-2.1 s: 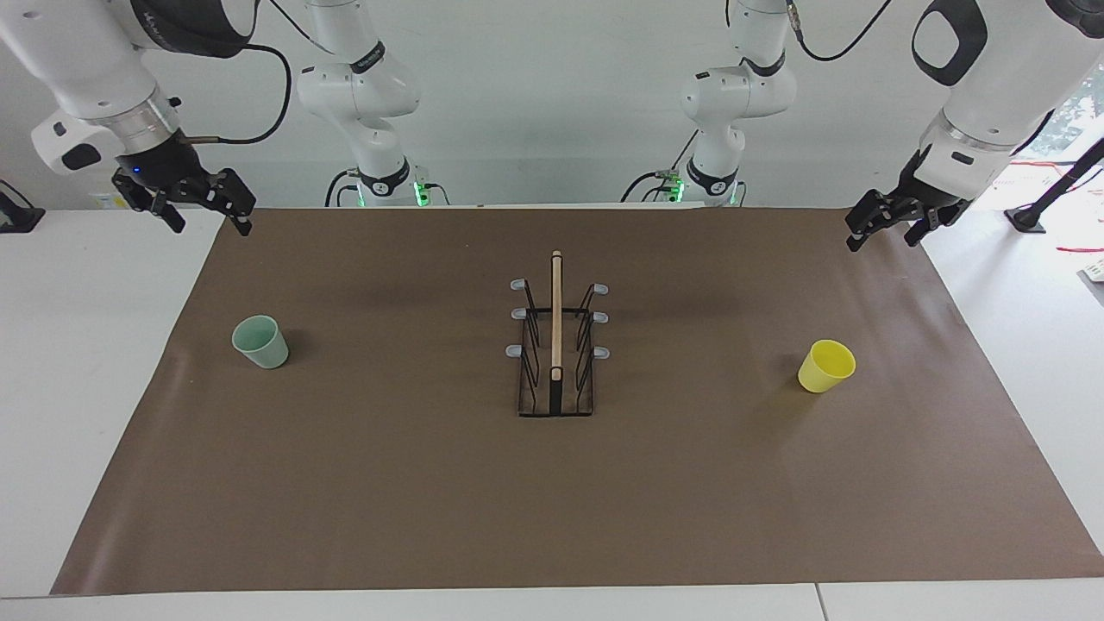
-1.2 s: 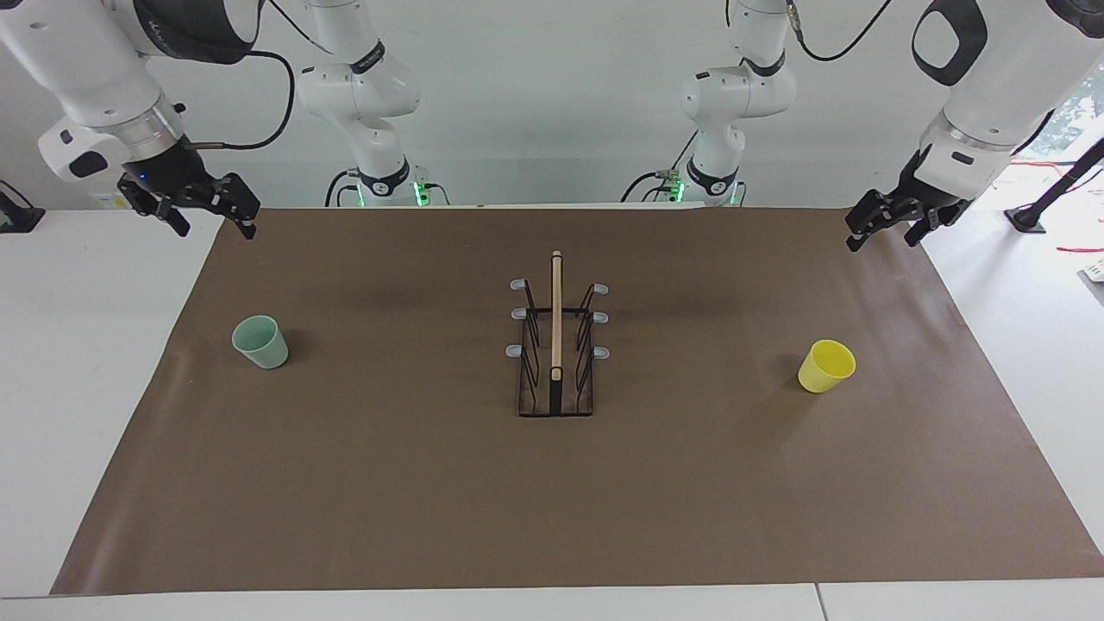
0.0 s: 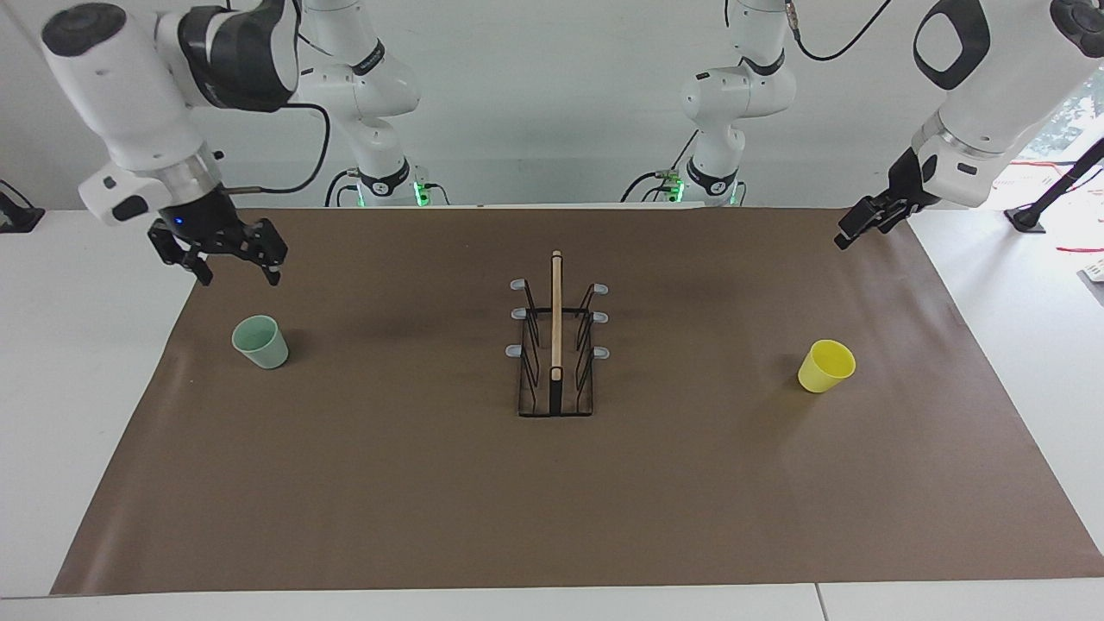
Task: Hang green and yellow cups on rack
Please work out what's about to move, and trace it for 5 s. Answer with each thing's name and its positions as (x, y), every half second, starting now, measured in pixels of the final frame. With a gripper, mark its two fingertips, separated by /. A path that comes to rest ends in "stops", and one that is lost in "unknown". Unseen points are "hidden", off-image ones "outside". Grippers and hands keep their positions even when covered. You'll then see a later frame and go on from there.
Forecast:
yellow cup: (826, 366) (826, 366) (826, 366) (826, 366) (826, 366) (826, 366) (825, 367) (825, 368) (828, 349) (754, 316) (700, 294)
robot's left gripper: (844, 244)/(882, 229) (854, 275)/(860, 242) (881, 344)/(856, 301) (890, 377)/(853, 339) (859, 379)/(823, 344) (840, 389)/(803, 356) (834, 394)/(796, 362) (831, 397)/(803, 374) (841, 382)/(812, 358) (767, 351)/(753, 326) (704, 325)/(707, 302)
robot's right gripper: (210, 281)/(273, 281) (275, 327)/(335, 322) (278, 338)/(328, 320) (290, 361)/(316, 321) (309, 376)/(328, 334) (301, 385)/(314, 342) (271, 381)/(290, 341) (264, 378)/(285, 340) (255, 374)/(275, 336) (249, 366)/(270, 328) (244, 360)/(261, 330)

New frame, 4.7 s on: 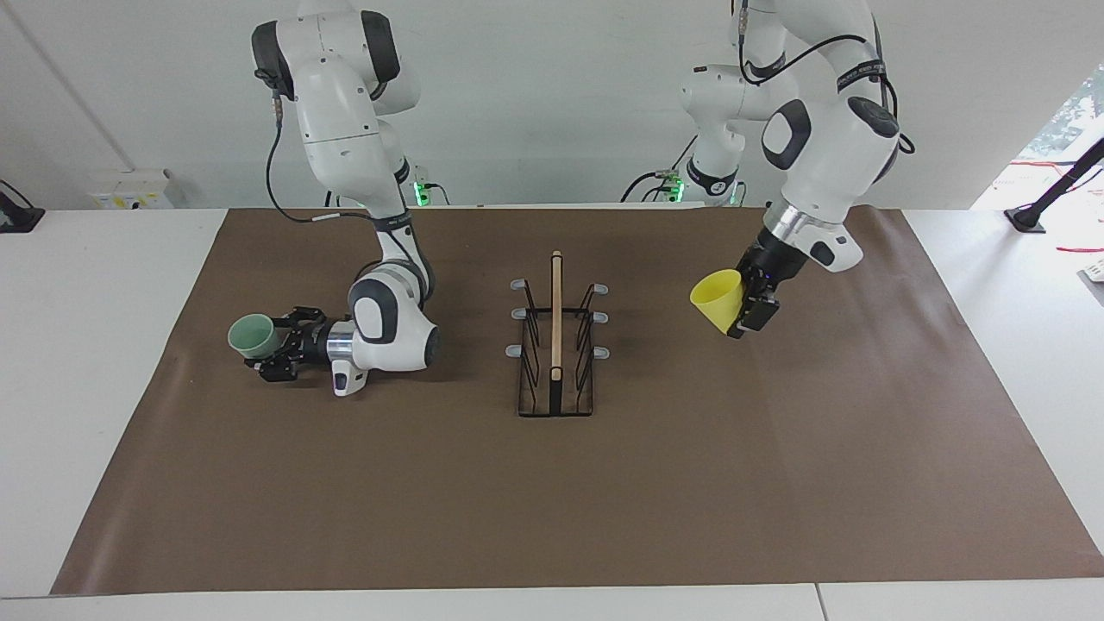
green cup: (255, 336) (246, 338) (230, 326) (249, 329) (262, 330) (291, 312) (320, 302) (381, 272) (438, 246) (479, 239) (505, 276)
yellow cup: (719, 300) (683, 289) (660, 282) (643, 287) (623, 288) (603, 278) (595, 277) (596, 292) (597, 304) stops
robot's left gripper: (735, 336)/(730, 312) (691, 320)/(698, 298) (672, 305)/(682, 284) (657, 311)/(669, 288) (634, 311)/(647, 288) (615, 296)/(629, 275) (605, 291)/(619, 269) (602, 277)/(625, 245) (678, 293)/(713, 261) (736, 289)/(777, 262) (781, 286)/(824, 266)
robot's right gripper: (246, 362)/(267, 325) (238, 361)/(256, 334) (218, 348)/(250, 328) (230, 329)/(270, 314) (244, 336)/(281, 316) (280, 324)/(309, 297) (316, 321)/(338, 287) (370, 307)/(383, 268) (453, 263)/(456, 223) (481, 261)/(485, 220) (516, 302)/(523, 265)

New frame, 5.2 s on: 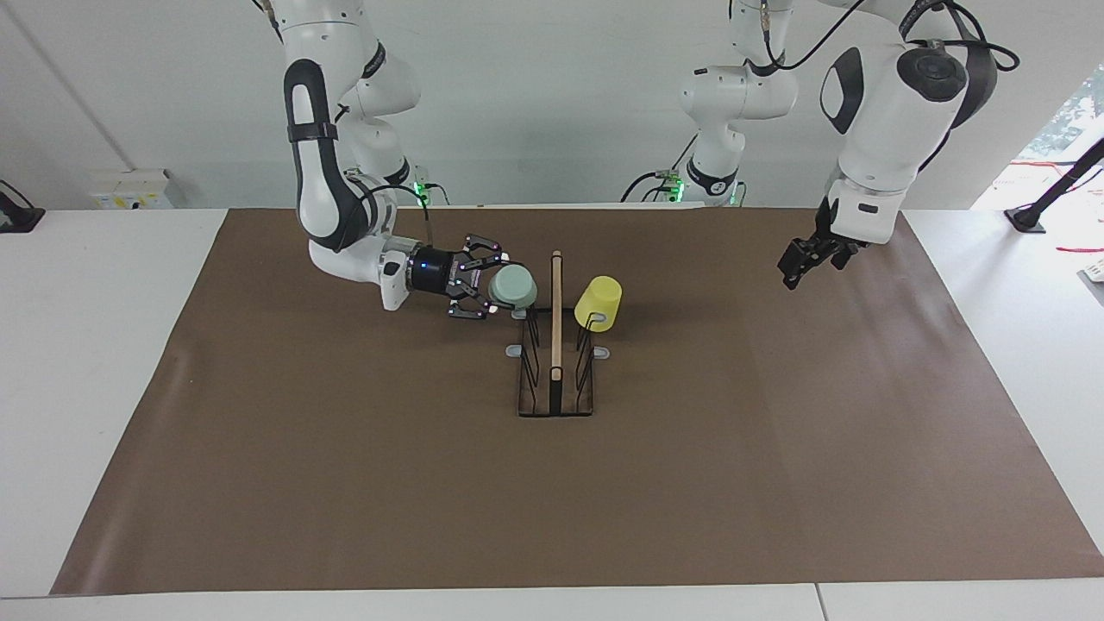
robot's left gripper: (793, 285)/(837, 266) (833, 257)/(882, 245) (844, 221)/(897, 212) stops
robot's right gripper: (515, 306)/(523, 270) (522, 305)/(530, 270) (522, 305)/(531, 271) (518, 307)/(527, 274) (519, 306)/(528, 273) (506, 315)/(519, 270) (445, 319)/(458, 274) (354, 325)/(371, 277) (290, 331)/(328, 292) (253, 287)/(310, 268) (228, 229)/(287, 227)

